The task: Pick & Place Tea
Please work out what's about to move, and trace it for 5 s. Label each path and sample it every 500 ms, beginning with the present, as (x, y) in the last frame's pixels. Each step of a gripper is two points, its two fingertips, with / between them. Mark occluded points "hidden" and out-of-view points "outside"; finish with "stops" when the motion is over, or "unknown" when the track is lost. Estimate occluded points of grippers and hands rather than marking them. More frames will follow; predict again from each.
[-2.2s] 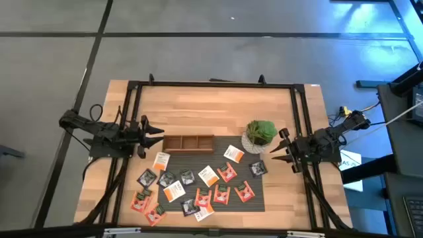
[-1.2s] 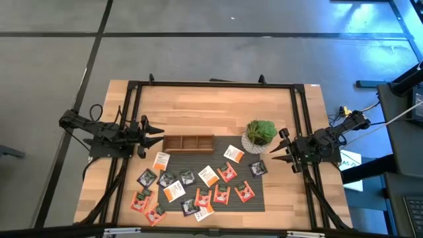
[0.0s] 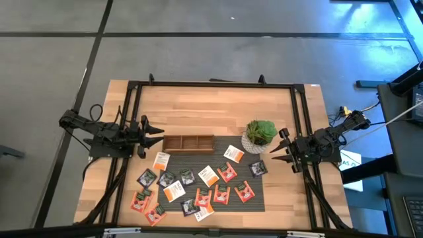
robot's left gripper: (164, 131)/(164, 138) (164, 131)/(164, 138) (164, 130)/(164, 136) (164, 128)/(164, 134) (168, 132)/(168, 138) (193, 148)/(193, 153) (214, 161)/(214, 163) (223, 162)/(223, 164) (223, 166)/(223, 168) stops
robot's right gripper: (272, 158)/(270, 152) (272, 158)/(270, 152) (272, 158)/(270, 152) (270, 155)/(268, 150) (256, 155)/(256, 153) (234, 168)/(234, 167) (229, 176)/(229, 175) (231, 178)/(230, 177) (232, 181)/(232, 180) stops

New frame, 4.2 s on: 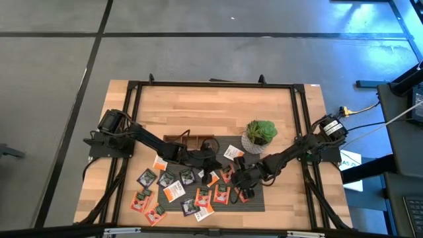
red tea packet: (228, 173) (228, 173) (228, 173) (228, 173) (228, 173) (228, 173) (229, 173) (229, 173) (222, 163) (203, 144) (199, 136)
robot's left gripper: (222, 166)/(223, 168) (222, 166)/(223, 169) (221, 163)/(223, 168) (221, 163)/(223, 168) (222, 163)/(223, 167) (223, 164)/(224, 167) (226, 172)/(228, 175) (228, 171)/(228, 171) (222, 163)/(222, 163) (198, 142)/(198, 142) (199, 137)/(199, 137)
robot's right gripper: (233, 181)/(233, 180) (233, 181)/(233, 180) (233, 181)/(233, 180) (233, 181)/(233, 180) (233, 181)/(233, 180) (233, 181)/(233, 180) (233, 181)/(233, 180) (233, 181)/(233, 180) (238, 183)/(236, 178) (235, 178)/(234, 173) (232, 173)/(231, 168)

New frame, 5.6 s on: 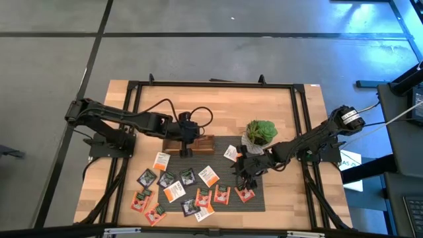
robot's left gripper: (199, 136)/(199, 136) (198, 132)/(198, 132) (205, 135)/(205, 135) (205, 137)/(205, 138) (205, 134)/(205, 136) (203, 126)/(204, 131) (205, 141)/(205, 147) (206, 146)/(206, 152) (209, 153)/(209, 159) (209, 176)/(208, 183) (204, 189)/(203, 195)

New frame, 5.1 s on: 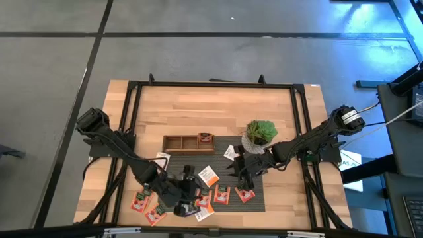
white and orange tea packet: (208, 176) (208, 176) (208, 176) (209, 177) (209, 177) (209, 177) (208, 176) (207, 175) (212, 173) (217, 172) (216, 165)
robot's left gripper: (204, 191)/(203, 197) (208, 182)/(208, 188) (207, 180)/(207, 186) (207, 180)/(207, 186) (207, 180)/(207, 185) (207, 179)/(207, 184) (207, 179)/(207, 185) (206, 176)/(207, 182) (209, 172)/(210, 179) (213, 167)/(214, 173) (214, 169)/(214, 171)
robot's right gripper: (228, 175)/(226, 169) (221, 175)/(221, 170) (215, 173)/(216, 169) (216, 176)/(218, 173) (215, 180)/(217, 177) (216, 181)/(217, 177) (216, 179)/(216, 179) (215, 177)/(215, 177) (231, 173)/(231, 173) (231, 173)/(231, 173) (228, 171)/(228, 170)

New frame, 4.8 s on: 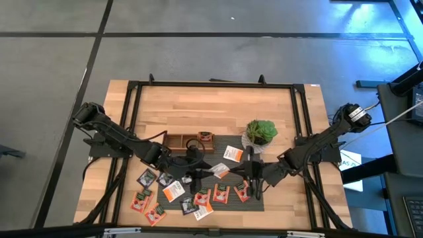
white and orange tea packet: (219, 171) (210, 155) (200, 140) (192, 130) (191, 133) (191, 135) stops
robot's left gripper: (213, 168)/(214, 173) (214, 169)/(214, 170) (196, 146)/(196, 146) (188, 131)/(188, 131) (188, 135)/(188, 135) (187, 133)/(187, 133) (187, 132)/(187, 132) (187, 129)/(187, 132) (195, 139)/(196, 143) (199, 174)/(199, 178) (188, 182)/(189, 186)
robot's right gripper: (229, 170)/(229, 170) (228, 172)/(228, 171) (237, 172)/(237, 164) (238, 160)/(238, 153) (238, 160)/(239, 153) (238, 161)/(239, 153) (238, 163)/(239, 156) (238, 163)/(239, 156) (236, 163)/(237, 156) (228, 172)/(228, 165) (214, 178)/(213, 170)

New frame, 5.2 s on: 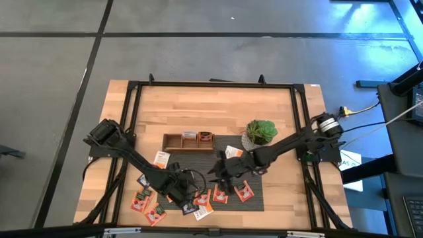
black tea packet: (187, 176) (187, 176) (187, 176) (187, 177) (187, 178) (187, 178) (187, 179) (187, 179) (187, 180) (188, 186) (190, 190)
robot's left gripper: (186, 182)/(187, 186) (185, 183)/(186, 187) (184, 184)/(185, 188) (184, 185)/(185, 189) (184, 184)/(185, 188) (184, 184)/(185, 188) (184, 184)/(185, 188) (184, 184)/(185, 188) (183, 187)/(184, 191) (187, 181)/(188, 185) (193, 177)/(194, 182)
robot's right gripper: (209, 181)/(207, 173) (197, 170)/(198, 163) (191, 174)/(193, 168) (189, 171)/(191, 166) (191, 174)/(193, 169) (191, 178)/(193, 173) (190, 180)/(192, 175) (190, 180)/(190, 178) (190, 179)/(190, 179) (200, 178)/(200, 178) (211, 182)/(211, 182)

